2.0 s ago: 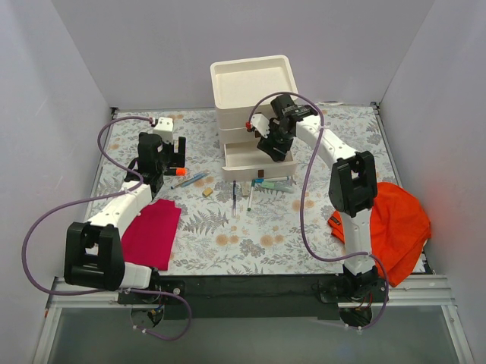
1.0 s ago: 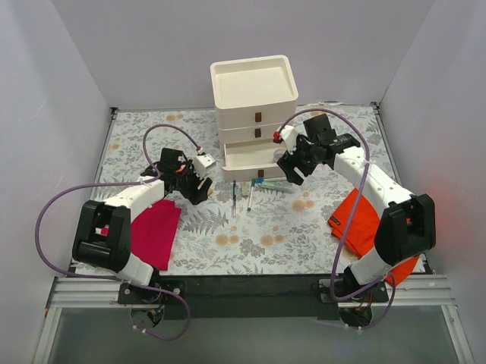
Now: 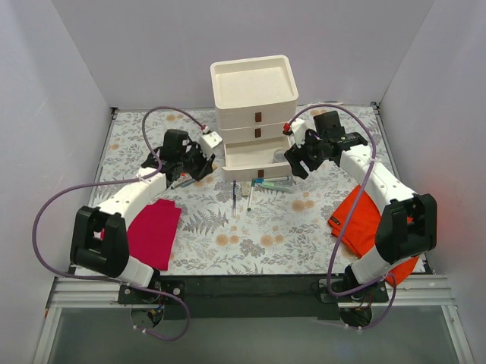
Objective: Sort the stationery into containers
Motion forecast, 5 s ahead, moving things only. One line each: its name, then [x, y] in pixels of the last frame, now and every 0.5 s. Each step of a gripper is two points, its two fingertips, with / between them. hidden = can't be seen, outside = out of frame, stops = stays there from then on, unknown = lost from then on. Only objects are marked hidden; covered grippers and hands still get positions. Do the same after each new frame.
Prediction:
small yellow eraser: [213, 167] [231, 145] [237, 148] [235, 162] [244, 165] hidden hidden hidden hidden hidden hidden
robot's left gripper: [211, 168]/[213, 171] [229, 146]/[231, 150] [236, 147]/[239, 152] [231, 145]/[239, 154] [210, 138]/[228, 151] [163, 163]/[186, 165] [161, 168]/[185, 173] stops
robot's right gripper: [293, 173]/[305, 159] [297, 171]/[310, 157] [298, 171]/[312, 157] [297, 171]/[310, 158] [286, 180]/[297, 166] [249, 193]/[258, 183] [239, 187]/[249, 182] [244, 191]/[252, 189] [243, 194]/[251, 191] [242, 187]/[251, 184] [240, 192]/[248, 189]

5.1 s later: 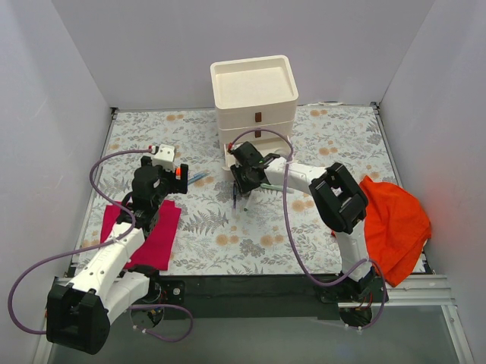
green highlighter: [277, 187] [277, 187] [277, 187] [279, 187] [279, 188] [279, 188] [279, 188] [279, 188] [283, 189] [287, 190] [287, 190]
robot's left gripper: [162, 168]/[187, 173] [162, 163]/[187, 168] [164, 149]/[188, 156] [165, 147]/[189, 154] [171, 150]/[195, 158] [176, 160]/[201, 171] [177, 161]/[201, 172] stops
robot's right gripper: [241, 191]/[245, 189] [246, 181]/[246, 181] [249, 163]/[249, 163] [251, 159]/[252, 156] [256, 189]/[258, 182] [254, 190]/[255, 181] [252, 189]/[253, 181] [253, 187]/[254, 180] [257, 184]/[258, 182] [255, 164]/[255, 162] [251, 159]/[252, 157]

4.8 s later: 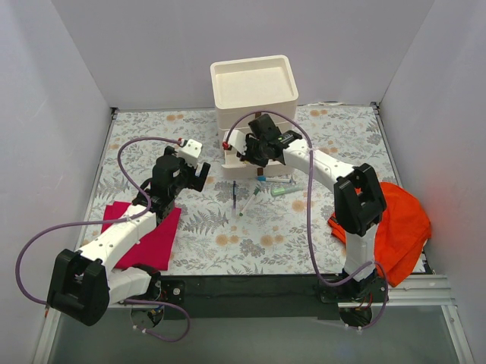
small yellow eraser: [247, 162] [247, 162] hidden [247, 162] [247, 161] [247, 161] [246, 156] [245, 149] stops
small clear round tub: hidden hidden hidden [280, 154] [280, 153] [280, 152] [279, 150] [276, 143] stops
cream bottom drawer: [258, 159] [258, 159] [258, 159] [258, 159] [259, 158] [259, 158] [258, 154] [257, 146] stops
robot's right gripper: [252, 161]/[252, 160] [251, 157]/[253, 151] [263, 171]/[263, 171] [278, 178]/[278, 178] [278, 164]/[278, 164] [269, 163]/[269, 163] [258, 158]/[258, 158] [255, 148]/[255, 148] [259, 143]/[259, 143] [259, 148]/[259, 148] [255, 150]/[255, 150]

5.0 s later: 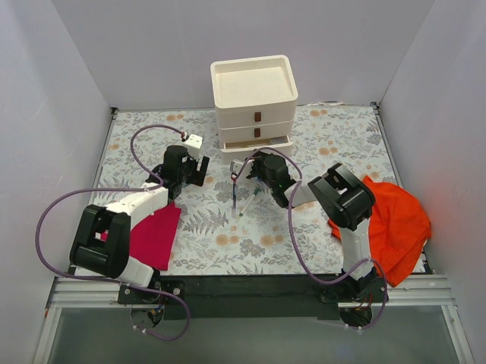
robot's left gripper: [181, 166]/[202, 172] [180, 165]/[201, 171] [175, 161]/[198, 167] [173, 163]/[197, 168] [172, 167]/[196, 172] [172, 166]/[195, 171] [172, 167]/[196, 172] [173, 171]/[196, 176] stops
robot's right gripper: [255, 150]/[255, 150] [255, 142]/[255, 142] [257, 156]/[263, 141] [249, 151]/[262, 146] [251, 141]/[260, 140] [253, 137]/[261, 136] [257, 133]/[257, 133] [259, 145]/[259, 145] [252, 138]/[262, 136] [258, 134]/[260, 134] [258, 137]/[258, 137]

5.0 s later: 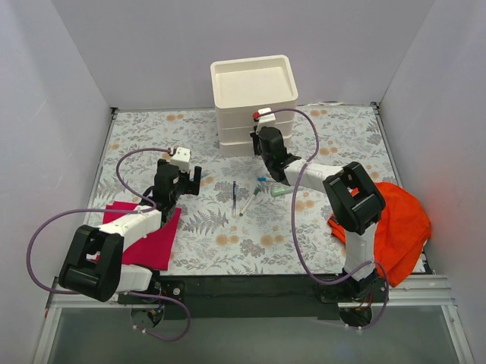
cream middle drawer: [255, 125] [256, 134] [254, 145] [254, 149] stops
robot's left gripper: [174, 173]/[197, 178] [175, 174]/[198, 179] [176, 177]/[199, 182] [175, 172]/[200, 179] [159, 140]/[186, 148] [160, 141]/[178, 151] [166, 158]/[181, 166] [164, 164]/[180, 171] [164, 166]/[180, 172] [166, 168]/[182, 174] [172, 165]/[187, 172]
robot's right gripper: [258, 137]/[258, 137] [258, 147]/[258, 147] [253, 164]/[253, 164] [246, 171]/[257, 165] [254, 166]/[266, 154] [296, 153]/[316, 143] [298, 193]/[303, 175] [298, 190]/[296, 176] [302, 193]/[299, 181] [298, 193]/[296, 183] [300, 192]/[299, 190]

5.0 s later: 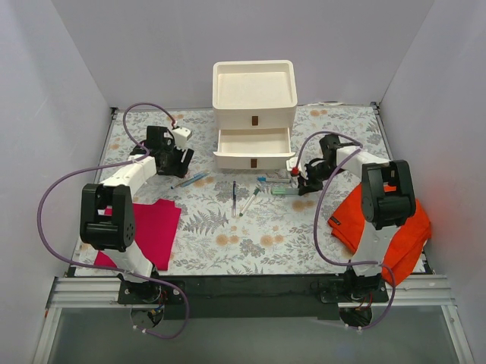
green highlighter: [287, 191] [290, 166] [271, 141] [264, 138] [263, 147] [263, 151] stops
black highlighter with orange cap: [172, 171] [172, 171] [172, 171] [172, 171] [172, 171] [172, 171] [172, 166] [173, 148] [186, 135] [228, 132] [241, 138]
robot's left gripper: [172, 165]/[187, 172] [174, 162]/[189, 169] [174, 161]/[189, 168] [173, 161]/[189, 169] [175, 153]/[184, 167] [170, 169]/[172, 181] [172, 170]/[173, 179] [173, 169]/[174, 173] [198, 123]/[200, 129] [236, 129]/[237, 135] [243, 126]/[245, 141]
robot's right gripper: [299, 191]/[298, 189] [302, 170]/[302, 165] [281, 140]/[282, 136] [273, 144]/[274, 133] [291, 134]/[297, 123] [306, 159]/[312, 150] [307, 160]/[314, 151] [308, 160]/[314, 152] [310, 169]/[317, 162] [310, 165]/[316, 158] [307, 167]/[313, 160]

